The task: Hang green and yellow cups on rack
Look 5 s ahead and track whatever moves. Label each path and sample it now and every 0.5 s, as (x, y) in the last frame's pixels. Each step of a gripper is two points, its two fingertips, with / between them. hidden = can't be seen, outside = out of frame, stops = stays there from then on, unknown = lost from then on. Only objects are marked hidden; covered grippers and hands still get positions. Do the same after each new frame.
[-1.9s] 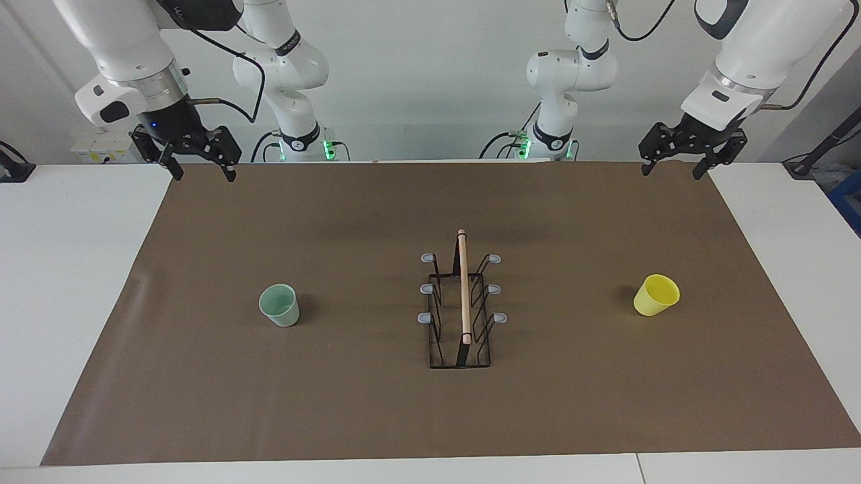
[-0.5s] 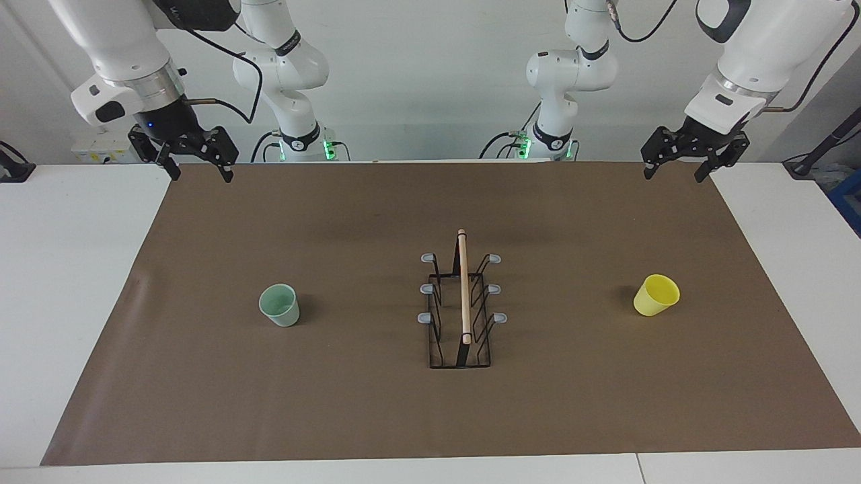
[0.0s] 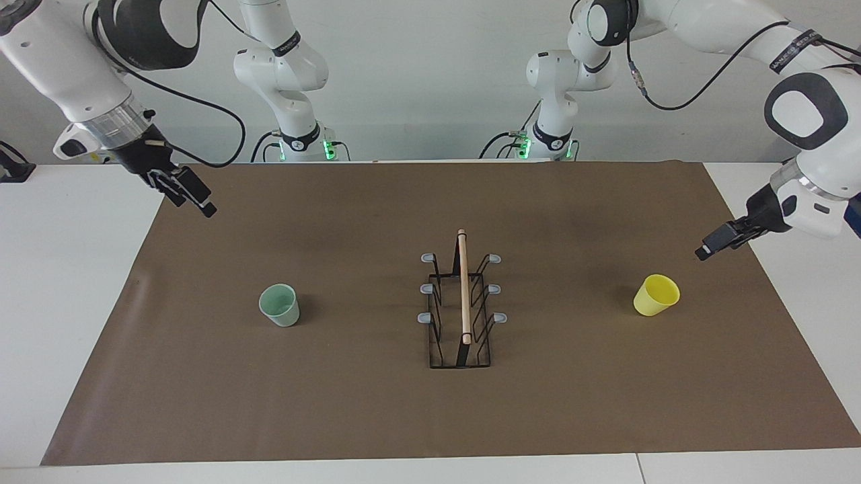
robot's left gripper: (703, 253)/(733, 243) (714, 280)/(720, 257) (719, 300)/(704, 269) (710, 304)/(685, 273) (690, 306)/(660, 278) (677, 303)/(645, 279) (673, 305)/(639, 284) (676, 312)/(639, 293) (670, 316)/(633, 297) (666, 316)/(639, 303) (682, 310)/(653, 297)
robot's right gripper: (181, 202)/(211, 212) (194, 242)/(197, 261) (228, 260)/(207, 290) (247, 257)/(229, 290) (261, 276)/(244, 309) (272, 284)/(255, 317) (281, 291)/(264, 324) (286, 294)/(270, 325) (290, 296)/(276, 325) (292, 301)/(282, 323) (286, 287)/(283, 305)

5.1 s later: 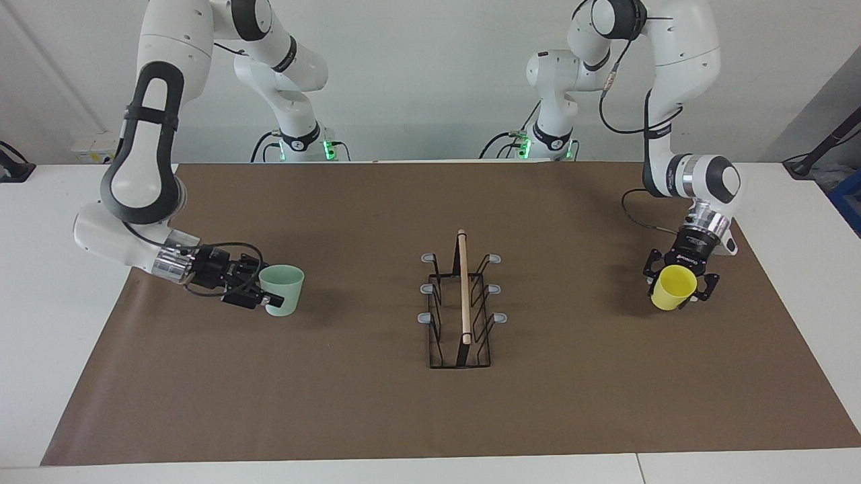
green cup: (281, 289) (286, 263) (292, 243) (300, 238) (325, 229) (361, 219) (403, 221) (411, 233) (419, 243) (423, 247) (427, 249)
yellow cup: (674, 286) (695, 264) (703, 248) (698, 230) (696, 214) (696, 210) (673, 213) (634, 215) (608, 223) (589, 227) (570, 230)
robot's left gripper: (690, 305)/(660, 292) (703, 287)/(674, 273) (715, 268)/(693, 253) (707, 249)/(694, 233) (716, 233)/(711, 216) (693, 236)/(695, 216) (673, 235)/(677, 213) (638, 239)/(647, 216) (614, 245)/(624, 222) (593, 250)/(605, 226) (569, 254)/(579, 231)
robot's right gripper: (283, 281)/(282, 294) (288, 267)/(296, 260) (289, 257)/(303, 232) (294, 255)/(308, 224) (333, 248)/(347, 215) (369, 238)/(387, 208) (401, 246)/(420, 221) (408, 247)/(428, 222) (414, 259)/(433, 234) (425, 263)/(443, 238) (424, 264)/(442, 240)

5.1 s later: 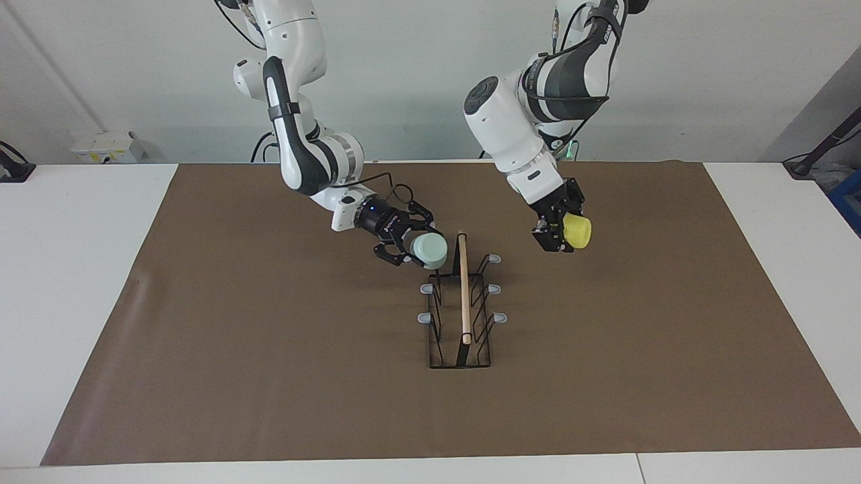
green cup: (428, 249) (429, 269) stops
yellow cup: (568, 230) (539, 246) (528, 251) (519, 253) (506, 253) (496, 256) (490, 268) stops
robot's left gripper: (566, 256)/(576, 233) (548, 273)/(556, 248) (538, 273)/(545, 250) (525, 274)/(532, 252) (515, 275)/(523, 253) (505, 274)/(514, 253) (496, 275)/(510, 245) (496, 274)/(510, 245) (518, 255)/(530, 222) (574, 251)/(585, 216) (621, 238)/(640, 208)
robot's right gripper: (424, 265)/(442, 240) (417, 268)/(441, 235) (391, 269)/(419, 239) (328, 279)/(358, 248) (269, 278)/(299, 244) (237, 274)/(267, 238) (215, 267)/(253, 235) (225, 255)/(272, 241) (215, 204)/(263, 204) (173, 165)/(220, 170) (173, 169)/(222, 172)

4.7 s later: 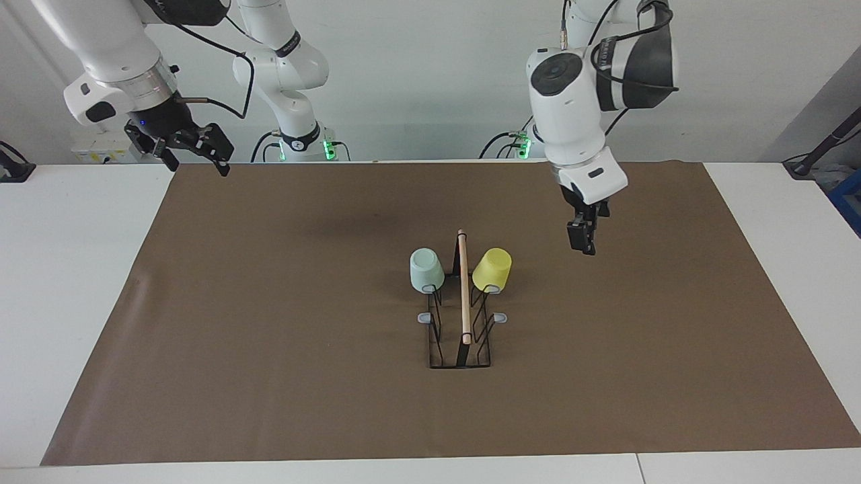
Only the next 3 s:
robot's left gripper: (592, 252)/(605, 217) (650, 224)/(677, 200) (689, 202)/(731, 195) (664, 185)/(710, 181) (653, 181)/(700, 178) (652, 179)/(698, 176) (643, 174)/(689, 173)

